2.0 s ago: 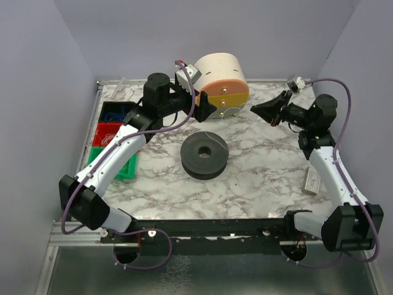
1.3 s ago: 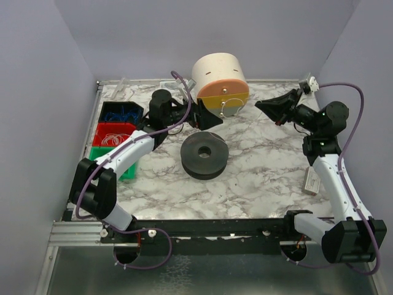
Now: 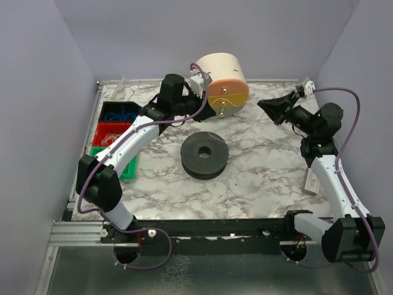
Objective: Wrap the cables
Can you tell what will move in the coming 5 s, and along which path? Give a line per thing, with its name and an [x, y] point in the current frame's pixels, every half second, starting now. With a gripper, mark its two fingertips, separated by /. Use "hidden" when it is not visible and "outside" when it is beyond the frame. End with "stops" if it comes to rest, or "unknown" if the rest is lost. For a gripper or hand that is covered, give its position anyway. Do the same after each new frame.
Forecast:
thin white cable: [227, 112] [223, 136] [220, 147] [219, 144] [217, 139] [218, 138] [223, 135] [226, 133] [226, 134] [226, 135] [221, 130]
robot's left gripper: [216, 114]/[216, 114] [215, 130]/[215, 130] [231, 141]/[231, 141] [234, 143]/[234, 143] [223, 119]/[230, 140] [220, 119]/[230, 133] [228, 112]/[237, 124] [235, 115]/[242, 122] [242, 119]/[244, 122] [235, 121]/[235, 121] [215, 107]/[215, 107]
robot's right gripper: [259, 101]/[259, 101] [246, 123]/[249, 107] [243, 137]/[241, 122] [239, 141]/[238, 133] [245, 129]/[245, 129] [247, 112]/[247, 112] [248, 114]/[248, 114] [248, 111]/[248, 111] [246, 111]/[246, 111] [247, 111]/[247, 111] [250, 105]/[250, 105]

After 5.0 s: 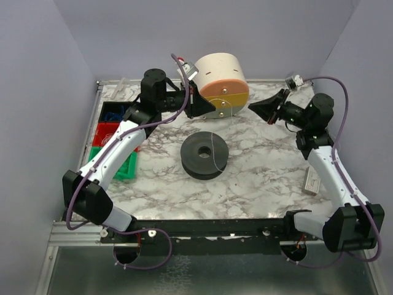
dark grey spool: [204, 155] [204, 155] [204, 155] [204, 155] [204, 155] [204, 155] [204, 155] [204, 155] [205, 148] [208, 136] [210, 136]
thin white cable: [221, 130] [208, 147] [207, 150] [219, 151] [327, 111] [305, 120] [289, 122] [279, 120] [272, 128] [275, 135] [273, 136]
robot's left gripper: [215, 107]/[215, 107] [225, 127]/[225, 127] [224, 130]/[224, 130] [197, 98]/[210, 114] [182, 124]/[194, 142] [204, 153]/[205, 176] [201, 162]/[200, 183] [200, 162]/[201, 178] [202, 158]/[202, 158] [202, 138]/[202, 138] [204, 138]/[204, 138]
robot's right gripper: [250, 105]/[250, 104] [231, 123]/[234, 106] [229, 126]/[229, 126] [259, 103]/[259, 103] [342, 60]/[342, 60] [292, 97]/[292, 97] [274, 110]/[274, 110] [273, 112]/[273, 112] [270, 121]/[270, 121] [254, 125]/[254, 125] [241, 130]/[241, 130]

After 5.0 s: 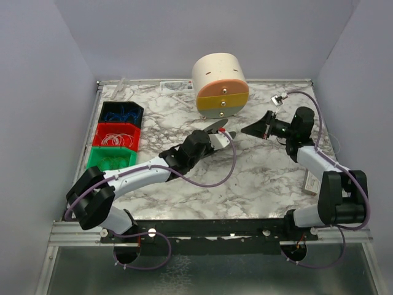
dark grey spool: [211, 136] [214, 135] [211, 134] [216, 141] [212, 125] [207, 127] [204, 128] [205, 128] [207, 127] stops
thin white cable: [273, 136] [270, 135] [271, 134] [270, 133] [265, 130] [265, 130] [255, 125] [250, 128] [243, 134] [237, 132] [227, 131]
robot's left gripper: [204, 138]/[204, 138] [206, 137]/[206, 137] [202, 136]/[202, 136] [204, 140]/[204, 140] [198, 122]/[200, 124] [180, 109]/[197, 121] [197, 107]/[208, 126] [205, 121]/[210, 141] [212, 124]/[213, 139] [212, 132]/[212, 140] [211, 138]/[211, 138]
robot's right gripper: [241, 130]/[241, 130] [237, 128]/[237, 128] [244, 127]/[244, 127] [240, 127]/[240, 127] [237, 123]/[237, 123] [237, 120]/[237, 120] [221, 121]/[221, 121] [219, 131]/[219, 131] [213, 141]/[213, 141] [213, 141]/[213, 141] [209, 123]/[209, 123]

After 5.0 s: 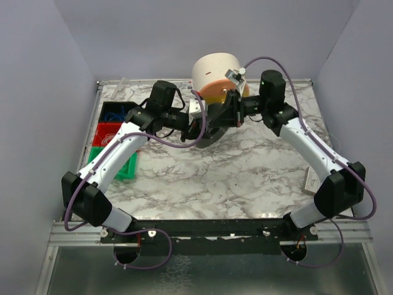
thin white cable: [228, 130] [217, 135] [217, 138] [217, 147] [216, 151] [215, 149] [214, 147] [216, 139] [217, 131] stops
robot's left gripper: [211, 138]/[211, 138] [211, 137]/[211, 137] [211, 138]/[211, 138] [212, 141]/[212, 141] [214, 143]/[214, 143] [213, 140]/[214, 146] [210, 128]/[215, 147] [200, 115]/[211, 133] [205, 123]/[210, 133] [211, 131]/[212, 132] [211, 132]/[211, 132]
robot's right gripper: [209, 125]/[209, 125] [219, 137]/[219, 136] [222, 139]/[223, 129] [216, 133]/[216, 123] [212, 135]/[212, 135] [213, 135]/[213, 135] [217, 130]/[217, 130] [223, 102]/[223, 102] [223, 99]/[223, 99] [223, 108]/[223, 108] [226, 112]/[226, 112]

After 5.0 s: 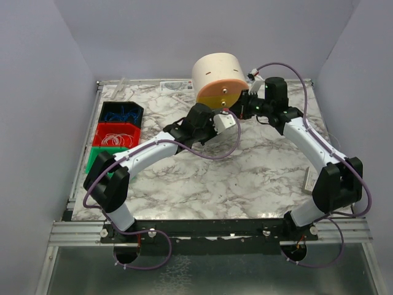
thin white cable: [217, 132] [217, 132] [217, 131] [217, 130] [217, 130] [218, 130] [219, 131] [219, 131] [221, 131] [223, 132] [225, 133]
robot's left gripper: [211, 132]/[211, 132] [211, 132]/[211, 132] [210, 133]/[210, 133] [209, 133]/[209, 133] [211, 136]/[211, 136] [211, 137]/[211, 137] [208, 140]/[208, 140] [208, 137]/[208, 137] [208, 137]/[208, 137] [209, 140]/[209, 140] [209, 140]/[209, 140]
robot's right gripper: [226, 112]/[226, 112] [227, 114]/[227, 114] [227, 118]/[227, 118] [230, 123]/[230, 123] [228, 122]/[228, 122] [227, 128]/[227, 128] [228, 127]/[228, 127] [230, 133]/[230, 133] [233, 132]/[233, 132] [231, 132]/[231, 132] [233, 136]/[233, 136]

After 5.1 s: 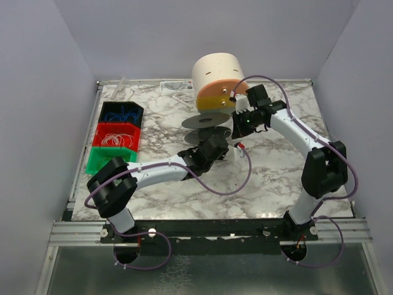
dark grey spool: [208, 128] [208, 128] [210, 129] [213, 130] [216, 132] [211, 132] [213, 137] [216, 142] [218, 144] [218, 142] [218, 137]
thin white cable: [225, 133] [223, 133] [222, 134] [220, 134] [219, 137] [214, 144] [218, 150] [219, 151] [219, 151] [221, 150] [227, 154]
robot's left gripper: [209, 140]/[209, 140] [209, 141]/[209, 141] [211, 138]/[211, 138] [214, 138]/[214, 138] [219, 138]/[219, 138] [207, 139]/[207, 139] [213, 146]/[213, 146] [215, 149]/[215, 149] [216, 150]/[216, 150] [216, 149]/[216, 149] [215, 145]/[215, 145]
robot's right gripper: [232, 138]/[232, 138] [227, 138]/[232, 136] [228, 133]/[237, 126] [227, 131]/[237, 118] [238, 130]/[244, 111] [248, 149]/[248, 129] [243, 148]/[240, 128] [234, 153]/[231, 134] [230, 148]/[228, 136] [228, 146]/[227, 142] [226, 142]/[226, 142]

